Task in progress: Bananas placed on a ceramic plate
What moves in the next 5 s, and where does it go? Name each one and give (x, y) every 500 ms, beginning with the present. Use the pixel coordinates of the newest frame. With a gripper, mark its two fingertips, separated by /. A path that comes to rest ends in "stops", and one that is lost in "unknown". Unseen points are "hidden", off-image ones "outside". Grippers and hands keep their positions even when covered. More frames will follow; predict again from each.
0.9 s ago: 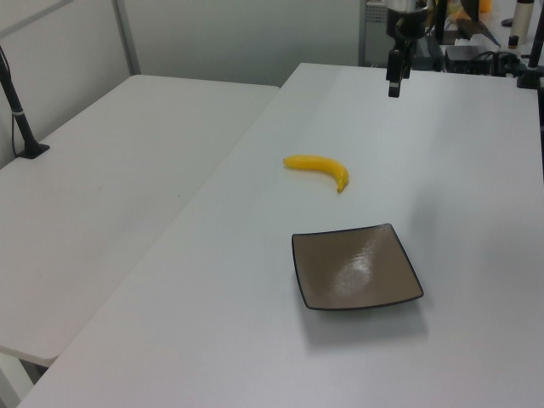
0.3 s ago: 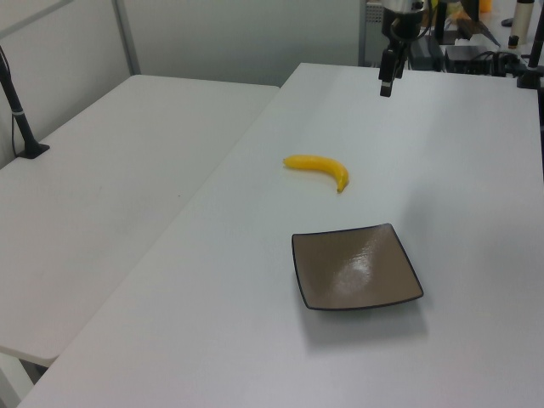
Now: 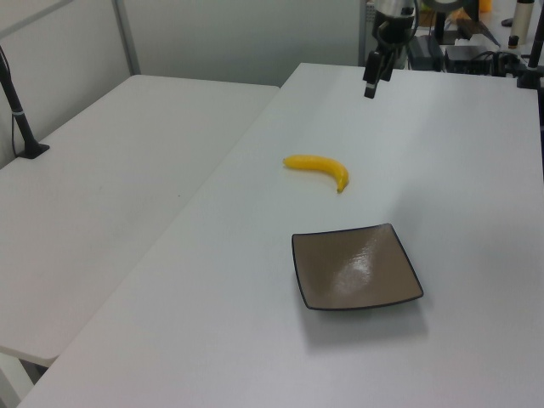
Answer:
yellow banana: (321, 167) (321, 167) (321, 167) (321, 167) (321, 167) (320, 167) (318, 166) (317, 163) (307, 145) (313, 152) (319, 176)
gripper: (383, 82)/(368, 97) (363, 106)/(341, 120) (345, 137)/(319, 153) (341, 137)/(316, 154) (339, 154)/(314, 170) (338, 158)/(316, 172) (332, 163)/(323, 168) (331, 162)/(322, 167) (321, 143)/(313, 148) (330, 148)/(323, 153) (334, 171)/(328, 177)

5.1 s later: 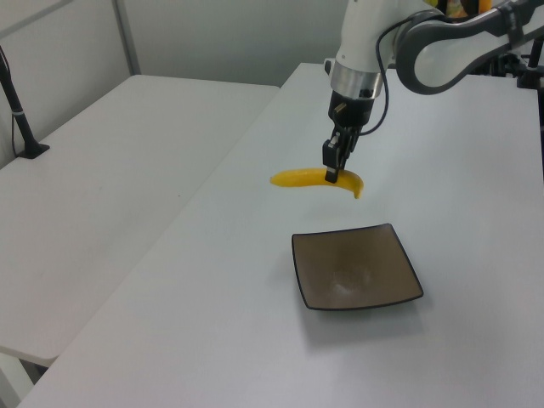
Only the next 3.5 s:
yellow banana: (320, 179) (333, 220) (340, 262) (342, 263) stops
gripper: (337, 176)/(331, 182) (349, 209)/(344, 217) (355, 199)/(341, 222) (363, 166)/(358, 191) (394, 97)/(384, 118) (400, 88)/(388, 103) (399, 90)/(388, 104) (398, 92)/(387, 106)

